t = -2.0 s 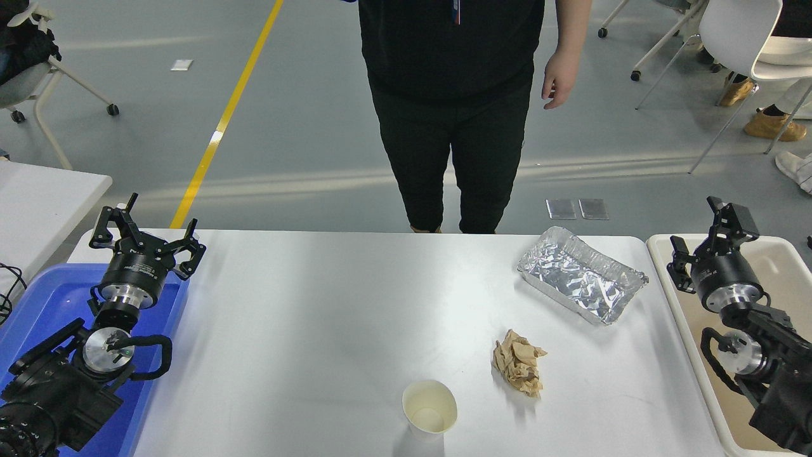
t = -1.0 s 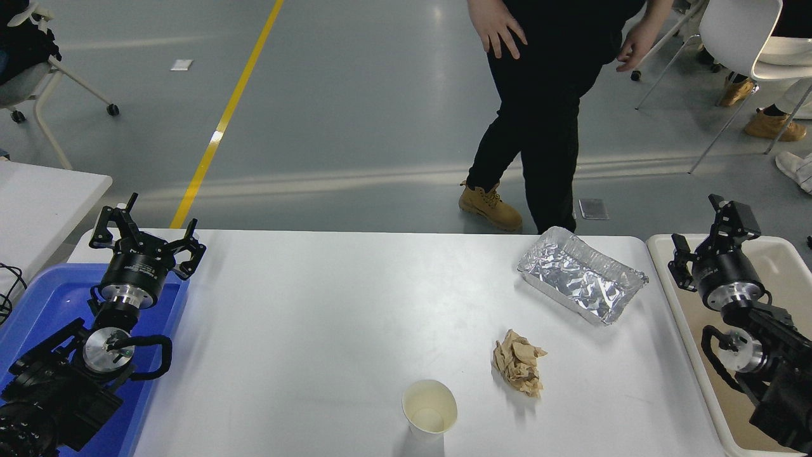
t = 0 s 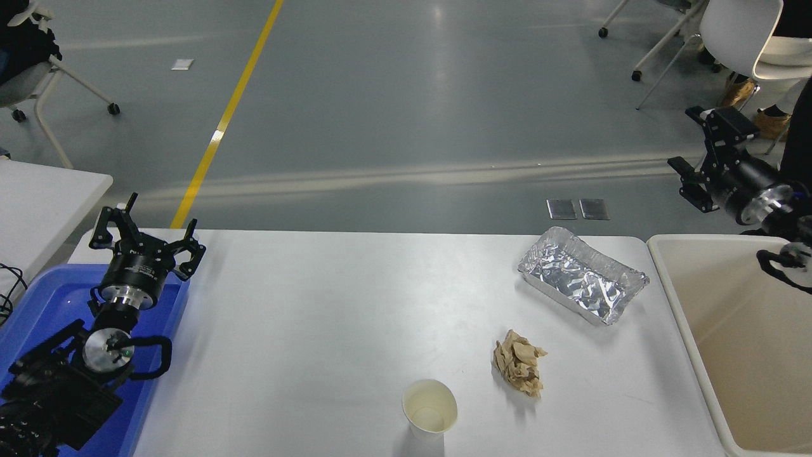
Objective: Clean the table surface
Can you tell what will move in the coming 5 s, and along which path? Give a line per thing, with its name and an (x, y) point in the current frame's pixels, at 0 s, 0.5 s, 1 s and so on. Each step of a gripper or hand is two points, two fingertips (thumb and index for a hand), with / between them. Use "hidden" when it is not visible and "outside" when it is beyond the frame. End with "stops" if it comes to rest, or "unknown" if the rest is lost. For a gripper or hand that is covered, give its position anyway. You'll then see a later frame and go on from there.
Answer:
robot's right gripper: (699, 110)/(677, 156) (628, 94)/(635, 138) (473, 163)/(510, 175) (431, 234)/(472, 216) (450, 307)/(484, 273) (429, 364)/(461, 330) (406, 401)/(437, 368) (422, 406)/(450, 371) (434, 413)/(461, 380) (436, 413)/(459, 386) (438, 409)/(450, 393)

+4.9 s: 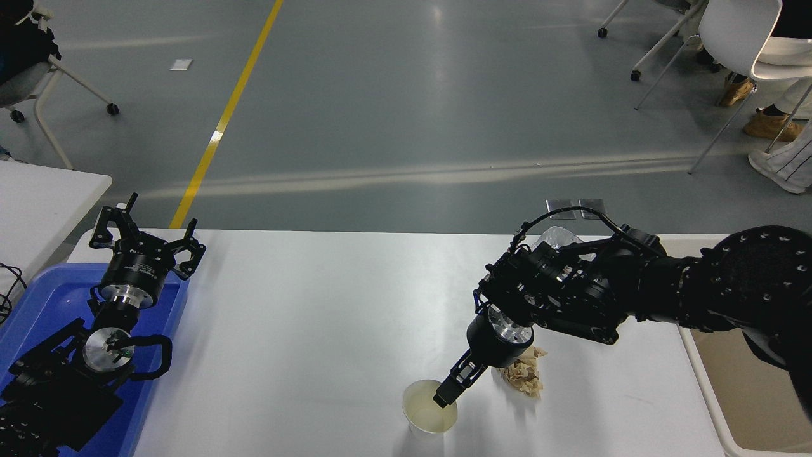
white paper cup: (429, 414) (434, 416) (433, 420) (428, 412) (403, 350) (371, 243) (375, 144) (437, 85) (568, 86) (690, 112) (770, 159)
grey wheeled office chair: hidden hidden hidden hidden hidden (770, 192) (704, 168) (629, 159) (536, 144) (474, 124) (437, 110)
left hand: outside outside outside outside outside outside (675, 30)/(662, 49) (625, 23)/(614, 42) (544, 9)/(536, 22) outside outside
right hand: outside outside outside outside outside (758, 89)/(763, 103) (734, 38)/(737, 56) (677, 17)/(681, 37) (593, 13)/(594, 29) outside (614, 19)/(619, 30)
robot's right gripper: (437, 409)/(451, 392) (438, 407)/(448, 394) (441, 413)/(444, 409) (442, 412)/(442, 412) (416, 343)/(416, 343) (382, 244)/(382, 244) (379, 148)/(379, 148) (450, 90)/(450, 90) (581, 85)/(581, 85) (705, 113)/(705, 113) (808, 165)/(808, 165)

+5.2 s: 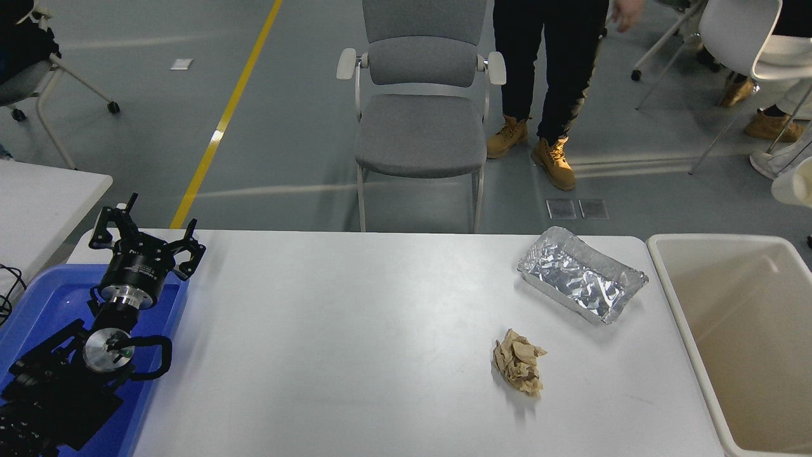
white paper cup: (798, 184) (808, 259) (784, 299) (756, 327) (738, 353) (720, 378) hidden hidden hidden hidden hidden
grey wheeled office chair: (421, 105) (406, 92) (402, 75) (397, 60) (400, 54) (408, 53) stops
right hand: (614, 19)/(619, 30) (605, 7)/(608, 18) (584, 5)/(586, 14) (575, 11)/(580, 19) (562, 15)/(569, 24) (555, 15)/(562, 23) (557, 10)/(562, 18) (590, 10)/(593, 20) outside outside outside
robot's right gripper: outside outside (805, 308)/(805, 308) (766, 333)/(766, 333) (768, 351)/(768, 351) (756, 326)/outside (774, 265)/outside outside outside/(804, 143) (787, 0)/(743, 60) (730, 7)/(678, 61)

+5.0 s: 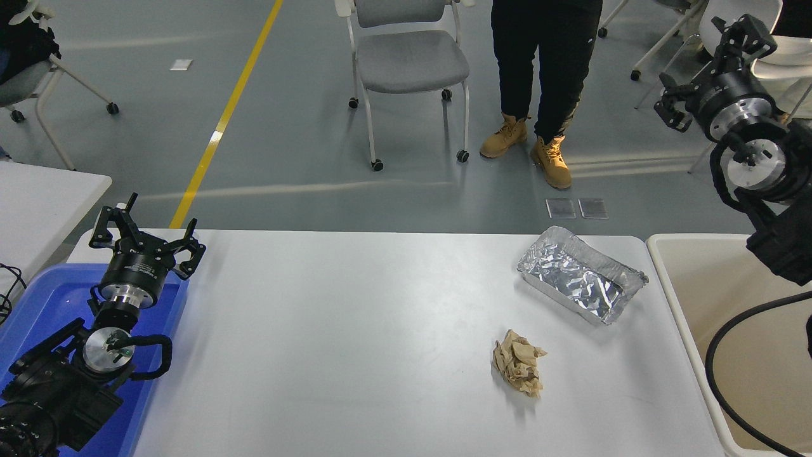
robot's right gripper: (729, 8)/(676, 61) (694, 44)/(645, 91) (675, 88)/(628, 129) (669, 128)/(624, 164) (691, 114)/(647, 153) (683, 101)/(665, 148) (637, 125)/(654, 162) (616, 196)/(651, 216) (632, 233)/(667, 255) (643, 279)/(678, 304) (613, 286)/(646, 307)

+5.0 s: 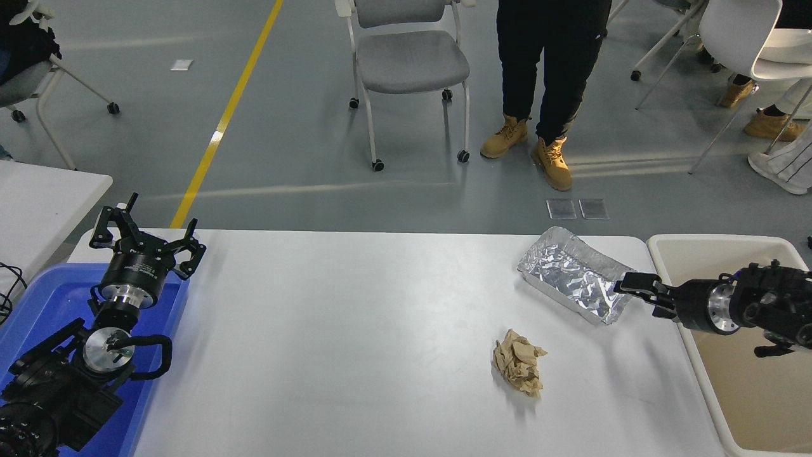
silver foil tray: (582, 275) (582, 275) (582, 275) (582, 275) (580, 278) (571, 287) (579, 270) (597, 218) (623, 138) (654, 95) (745, 144)
robot's right gripper: (612, 286)/(645, 307) (597, 287)/(631, 305) (596, 290)/(629, 306) (590, 290)/(620, 303) (600, 302)/(607, 305) (605, 309)/(605, 309) (607, 302)/(607, 302) (628, 252)/(628, 252) (654, 174)/(654, 174) (681, 128)/(681, 128) (790, 182)/(790, 182)

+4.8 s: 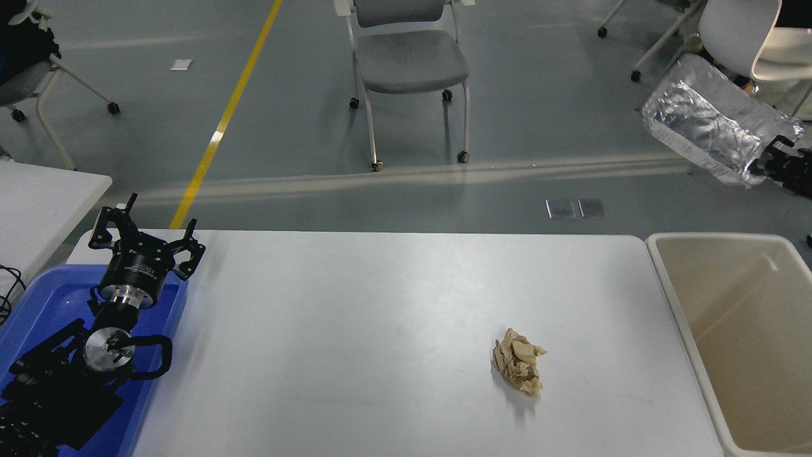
silver foil tray: (721, 121) (786, 182) (804, 229) (767, 295) (752, 324) (749, 334) hidden hidden hidden hidden hidden
robot's right gripper: (748, 158)/(748, 158) outside outside outside (793, 368)/(793, 368) (776, 357)/(809, 389) (780, 320)/outside (807, 208)/outside (789, 120)/(774, 173) (755, 58)/(720, 113) (727, 83)/(680, 130)

